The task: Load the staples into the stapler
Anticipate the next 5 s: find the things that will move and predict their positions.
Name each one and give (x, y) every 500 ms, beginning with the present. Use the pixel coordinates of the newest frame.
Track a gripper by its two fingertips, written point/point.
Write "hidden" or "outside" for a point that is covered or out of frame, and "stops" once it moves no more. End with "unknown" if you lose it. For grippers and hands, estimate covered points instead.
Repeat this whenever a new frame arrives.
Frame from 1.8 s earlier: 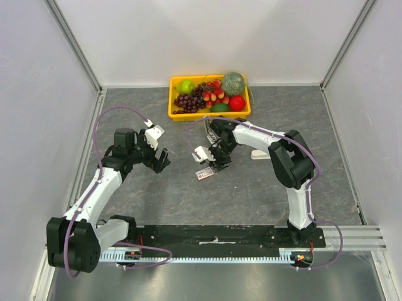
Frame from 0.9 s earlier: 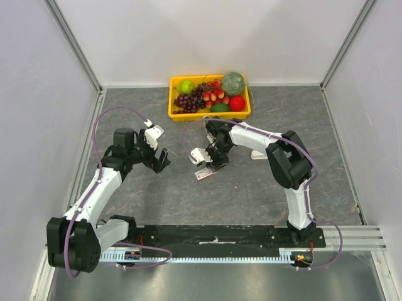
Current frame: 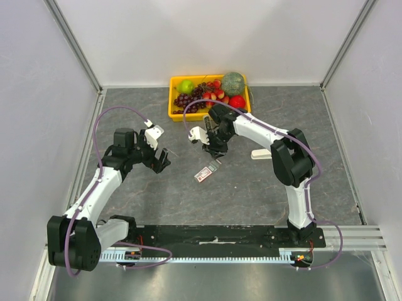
robot's right gripper: (213, 159)/(212, 155) (213, 171)/(213, 168) (211, 167)/(212, 164) (211, 161)/(212, 158) (208, 161)/(209, 157) (208, 164)/(209, 160) (209, 162)/(211, 159) (208, 163)/(209, 159) (208, 161)/(208, 159) (209, 163)/(210, 160) (207, 158)/(208, 155)

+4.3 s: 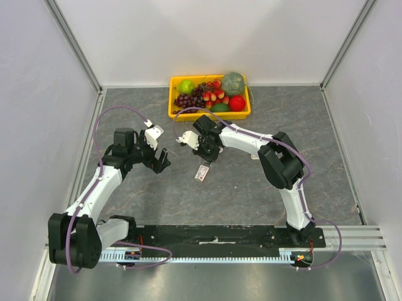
robot's right gripper: (208, 162)/(209, 161) (209, 161)/(209, 158) (206, 159)/(207, 157) (208, 166)/(208, 163) (207, 167)/(207, 164) (207, 167)/(207, 164) (206, 168)/(207, 163) (207, 166)/(207, 165) (207, 159)/(207, 157) (220, 142)/(220, 141) (214, 138)/(215, 137)

